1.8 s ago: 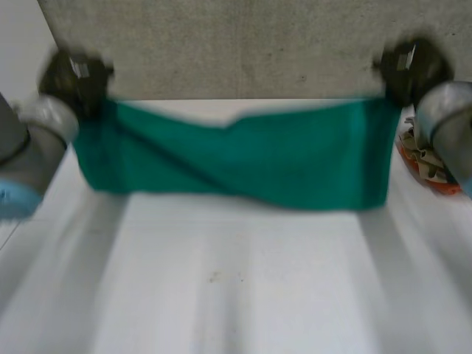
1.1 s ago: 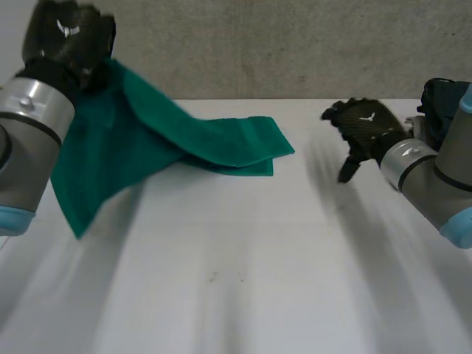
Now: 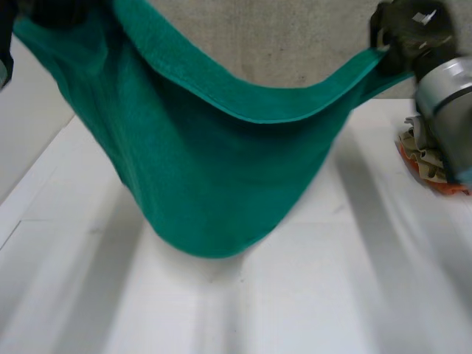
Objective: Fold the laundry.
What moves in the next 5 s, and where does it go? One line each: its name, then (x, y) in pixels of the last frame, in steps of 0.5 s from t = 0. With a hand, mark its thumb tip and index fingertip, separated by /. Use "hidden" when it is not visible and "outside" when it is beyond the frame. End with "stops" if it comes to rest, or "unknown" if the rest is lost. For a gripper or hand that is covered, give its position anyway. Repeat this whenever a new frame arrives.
green towel: (199, 133) (247, 188) (247, 125) (244, 187) (243, 208) (241, 205) (238, 201) (234, 197) (230, 196) (231, 196) (261, 203)
left black robot hand: (66, 22)/(88, 9) (124, 149)/(134, 131) (112, 123)/(123, 105) (100, 203)/(115, 183) (105, 210)/(117, 191) (108, 206)/(120, 187) (108, 206)/(122, 185) (105, 193)/(117, 173) (99, 178)/(108, 136) (115, 194)/(130, 134) (121, 200)/(139, 134)
right black robot hand: (383, 70)/(375, 46) (397, 131)/(383, 111) (384, 120)/(370, 97) (392, 218)/(373, 193) (382, 201)/(360, 177) (371, 194)/(349, 160) (363, 197)/(340, 152) (355, 201)/(332, 147) (370, 215)/(347, 159) (373, 222)/(353, 171) (386, 206)/(368, 166)

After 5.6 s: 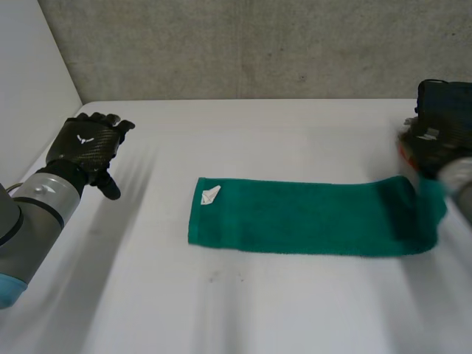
green towel: (321, 217) (260, 215) (262, 215) (258, 215) (255, 217) (253, 220) (250, 223) (249, 224) (249, 224) (247, 218) (243, 211)
left black robot hand: (115, 196)/(133, 126) (123, 187)/(140, 116) (221, 215)/(246, 150) (195, 202)/(215, 142) (191, 207)/(207, 147) (203, 222)/(216, 161) (215, 238)/(224, 175) (227, 223)/(251, 154) (243, 204)/(296, 129) (246, 204)/(301, 128) (245, 201)/(302, 124)
right black robot hand: (420, 177)/(404, 151) (203, 240)/(167, 198) (316, 252)/(299, 191) (327, 256)/(308, 203) (320, 256)/(300, 204) (301, 251)/(281, 199) (281, 247)/(262, 193) (276, 256)/(253, 197) (275, 279)/(245, 216) (268, 263)/(249, 195) (267, 245)/(249, 186)

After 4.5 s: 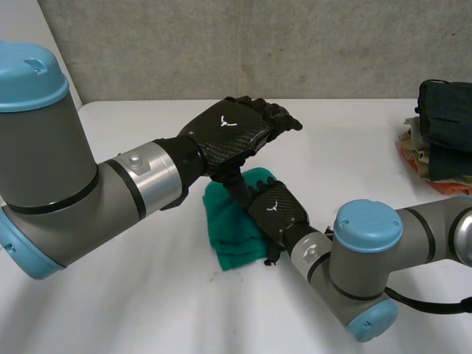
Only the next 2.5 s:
green towel: (247, 218) (243, 211) (286, 128) (355, 116) (423, 103) (465, 96)
left black robot hand: (246, 204)/(301, 128) (245, 201)/(302, 124) (217, 171)/(271, 83) (219, 177)/(273, 90) (220, 183)/(275, 96) (221, 187)/(276, 100)
right black robot hand: (268, 263)/(249, 195) (267, 245)/(249, 186) (306, 134)/(286, 100) outside outside outside

